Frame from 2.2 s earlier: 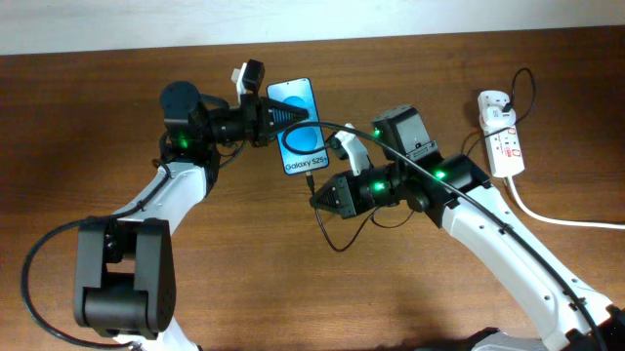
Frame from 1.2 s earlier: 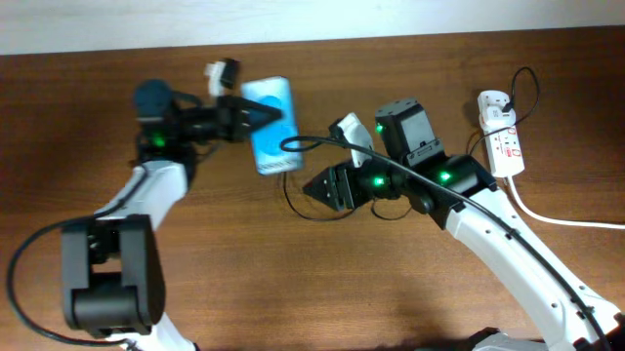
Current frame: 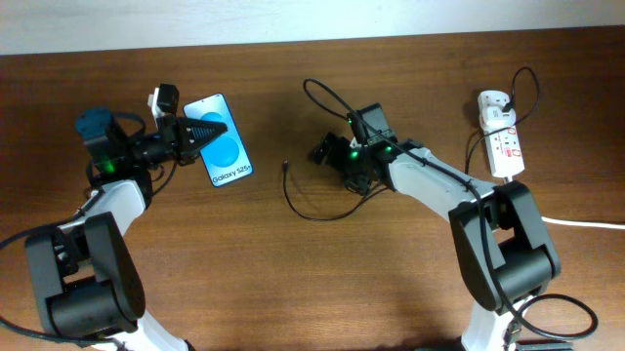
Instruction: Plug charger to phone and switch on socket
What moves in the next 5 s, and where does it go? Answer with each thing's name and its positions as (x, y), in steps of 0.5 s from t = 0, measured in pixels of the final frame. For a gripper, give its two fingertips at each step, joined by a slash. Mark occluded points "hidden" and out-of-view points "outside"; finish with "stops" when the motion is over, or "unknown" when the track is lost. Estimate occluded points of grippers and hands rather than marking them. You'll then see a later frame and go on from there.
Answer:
blue-screen smartphone: (218, 140) (218, 136) (222, 136) (229, 137) (272, 126) (267, 122) (266, 121) (266, 121) (259, 120) (253, 119) (253, 120)
black charging cable: (416, 172) (416, 172) (420, 173) (424, 174) (429, 178) (420, 179) (419, 178) (423, 183) (436, 193) (445, 198) (444, 200)
robot's left gripper: (226, 128)/(226, 128) (224, 124)/(224, 124) (224, 124)/(224, 124) (236, 126)/(236, 126) (281, 113)/(281, 113) (274, 108)/(274, 108) (272, 108)/(272, 107) (272, 108)/(272, 107) (259, 105)/(259, 105) stops
robot's right gripper: (309, 156)/(341, 179) (274, 173)/(295, 185) (277, 179)/(283, 183) (305, 185)/(305, 185) (324, 197)/(325, 197) (300, 202)/(301, 202) (300, 199)/(300, 199) (299, 198)/(300, 198) (350, 237)/(352, 237) (343, 237)/(351, 238) (341, 248)/(342, 248)

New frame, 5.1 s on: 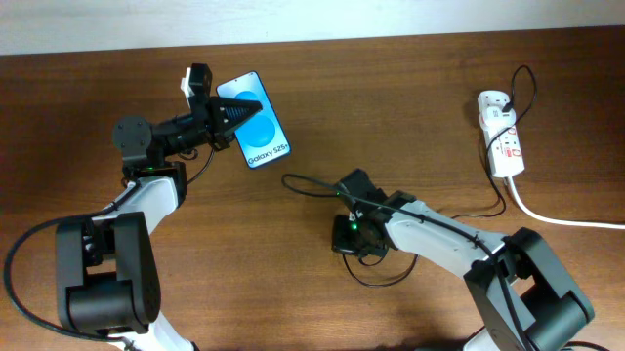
blue-screen smartphone: (253, 120) (277, 127) (295, 127) (287, 128) (285, 133) (286, 137) (294, 142) (295, 143) (295, 143) (294, 144) (305, 143)
black charging cable: (444, 200) (434, 189) (425, 184) (424, 184) (422, 185) (420, 186) (421, 187) (421, 189) (420, 191) (420, 191) (426, 190)
robot's left gripper: (260, 107)/(260, 106) (287, 113)/(287, 113) (305, 113)/(305, 113) (293, 115)/(293, 115) (295, 118)/(295, 117) (296, 125)/(296, 125) (303, 128)/(303, 128) (305, 131)/(305, 131) (305, 131)/(305, 131) (306, 133)/(306, 133) (302, 125)/(302, 125)
robot's right gripper: (341, 248)/(342, 248) (333, 225)/(333, 224) (306, 211)/(307, 211) (307, 215)/(307, 215) (300, 222)/(300, 222) (299, 221)/(299, 221) (296, 215)/(302, 213) (314, 221)/(342, 207) (290, 208)/(307, 202) (292, 209)/(304, 205) (295, 199)/(296, 199)

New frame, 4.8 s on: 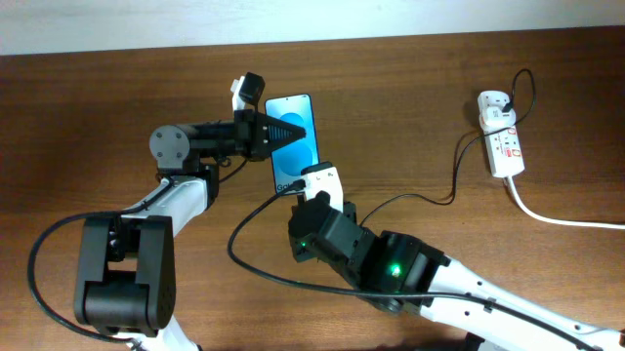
blue-screen smartphone: (293, 144) (324, 140) (355, 136) (328, 165) (314, 175) (309, 175) stops
black charging cable: (420, 191) (435, 188) (449, 185) (436, 192) (429, 195) stops
robot's left gripper: (305, 133)/(305, 133) (314, 130)/(314, 130) (359, 123)/(359, 123) (328, 165)/(328, 165) (316, 170)/(324, 167) (281, 169)/(317, 160) (203, 64)/(257, 59) (0, 62)/(112, 60) outside/(50, 124) outside/(59, 123) outside/(61, 122)
robot's right gripper: (298, 207)/(299, 207) (295, 206)/(318, 198) (415, 232)/(474, 213) (394, 212)/(457, 198) (389, 198)/(453, 196) (397, 204)/(461, 203) (507, 140)/(535, 155) (514, 133)/(514, 133) (515, 123)/(515, 123) (513, 126)/(513, 126) (511, 129)/(511, 129)

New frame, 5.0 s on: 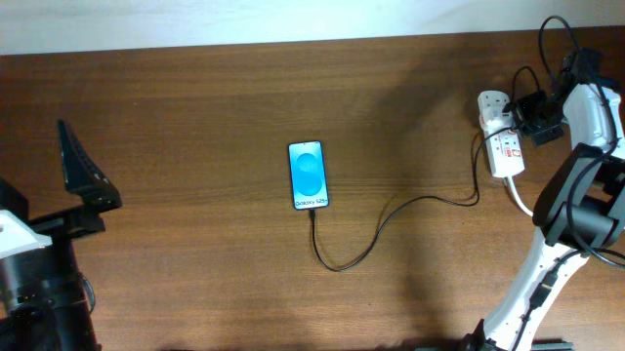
robot's left gripper: outside/(61, 122) outside/(60, 122) outside/(57, 120) outside/(36, 197) outside outside (97, 329)/(169, 322) (98, 330)/(170, 323) (98, 330)/(170, 323) (98, 330)/(170, 323) (95, 309)/(168, 302)
robot's right gripper: (511, 129)/(511, 129) (512, 127)/(512, 127) (505, 132)/(505, 132) (623, 67)/(623, 67) outside outside outside (562, 220)/(600, 239) (484, 197)/(529, 215) (449, 207)/(502, 208) (449, 207)/(502, 208)

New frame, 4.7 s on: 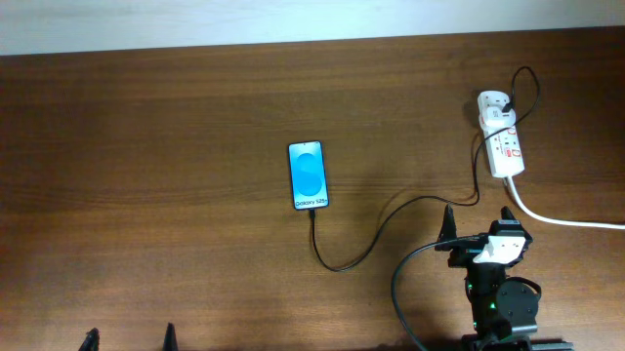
robot's left gripper: (98, 330)/(170, 323) (134, 234)/(192, 227) (147, 227)/(202, 225) stops

